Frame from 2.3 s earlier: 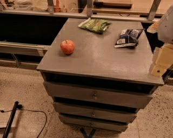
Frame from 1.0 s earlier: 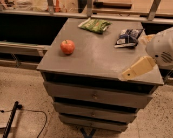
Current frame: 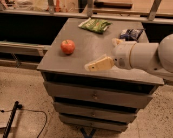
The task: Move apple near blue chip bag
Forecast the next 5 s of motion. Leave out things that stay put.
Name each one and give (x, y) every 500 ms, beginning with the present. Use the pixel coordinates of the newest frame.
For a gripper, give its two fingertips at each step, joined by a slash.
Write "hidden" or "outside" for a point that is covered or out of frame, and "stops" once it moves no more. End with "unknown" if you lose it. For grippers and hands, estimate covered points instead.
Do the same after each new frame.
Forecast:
red apple: (68, 47) (68, 47) (68, 47) (68, 47) (68, 47) (68, 47) (68, 47) (68, 47) (68, 47) (72, 49) (81, 56)
robot gripper: (85, 68)/(113, 40) (76, 67)/(103, 42) (75, 67)/(102, 42) (70, 64)/(100, 42) (66, 61)/(98, 42) (60, 56)/(90, 37) (56, 54)/(83, 36) (57, 52)/(76, 40) (59, 51)/(73, 42) (64, 53)/(77, 44) (72, 59)/(89, 52)

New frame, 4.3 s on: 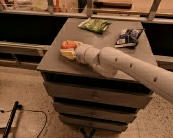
red apple: (68, 47) (78, 54) (87, 60) (99, 58) (110, 57) (119, 54) (120, 54) (120, 53) (122, 50) (122, 48) (121, 46)
robot gripper: (61, 51)/(74, 42) (69, 57)/(85, 49) (77, 63)/(96, 57) (88, 60)/(109, 55) (99, 58)/(121, 54) (107, 55)/(130, 52) (109, 54)/(131, 51) (110, 53)/(131, 50) (111, 50)/(131, 48) (112, 47)/(131, 46) (111, 46)/(130, 45)

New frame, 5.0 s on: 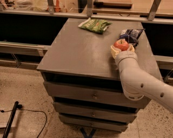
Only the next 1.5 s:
robot gripper: (111, 46)/(130, 45) (108, 48)/(135, 46) (104, 49)/(139, 47) (102, 50)/(142, 48)

